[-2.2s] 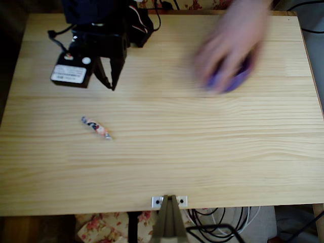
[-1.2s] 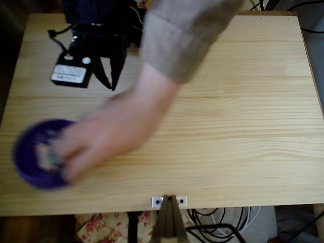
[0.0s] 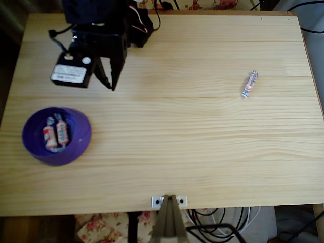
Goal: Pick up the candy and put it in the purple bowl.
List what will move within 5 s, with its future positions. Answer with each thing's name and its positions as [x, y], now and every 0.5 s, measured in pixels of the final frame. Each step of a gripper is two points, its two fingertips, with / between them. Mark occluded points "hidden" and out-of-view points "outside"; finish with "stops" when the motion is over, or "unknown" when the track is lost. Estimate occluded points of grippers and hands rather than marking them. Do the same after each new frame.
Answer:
gripper: [113, 91]/[113, 91] [114, 91]/[114, 91] [118, 91]/[118, 91] [125, 94]/[125, 94] [151, 78]/[151, 78] [194, 53]/[194, 53] [227, 56]/[227, 56] [251, 61]/[251, 61] [266, 68]/[266, 68] [254, 73]/[254, 73] [274, 73]/[274, 73]

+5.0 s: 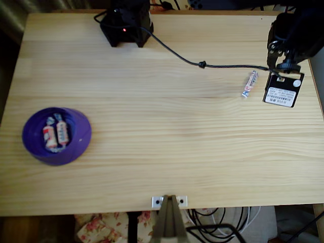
wrapped candy: [250, 84] [250, 84] [250, 84] [251, 85] [254, 82] [223, 79] [136, 97] [66, 121] [51, 125] [49, 125] [47, 124]
gripper: [274, 73]/[274, 73] [272, 71]/[257, 67] [257, 83]/[244, 78] [256, 87]/[251, 85] [254, 90]/[250, 88] [237, 81]/[232, 78] [142, 95]/[137, 92] [74, 123]/[71, 120] [42, 137]/[39, 133] [37, 135]/[32, 127] [52, 124]/[52, 124]

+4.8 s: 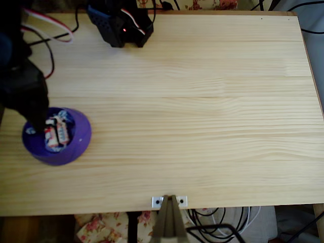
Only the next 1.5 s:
gripper: [42, 132]/[39, 127] [94, 104]/[94, 104] [115, 97]/[115, 97] [117, 98]/[117, 98]

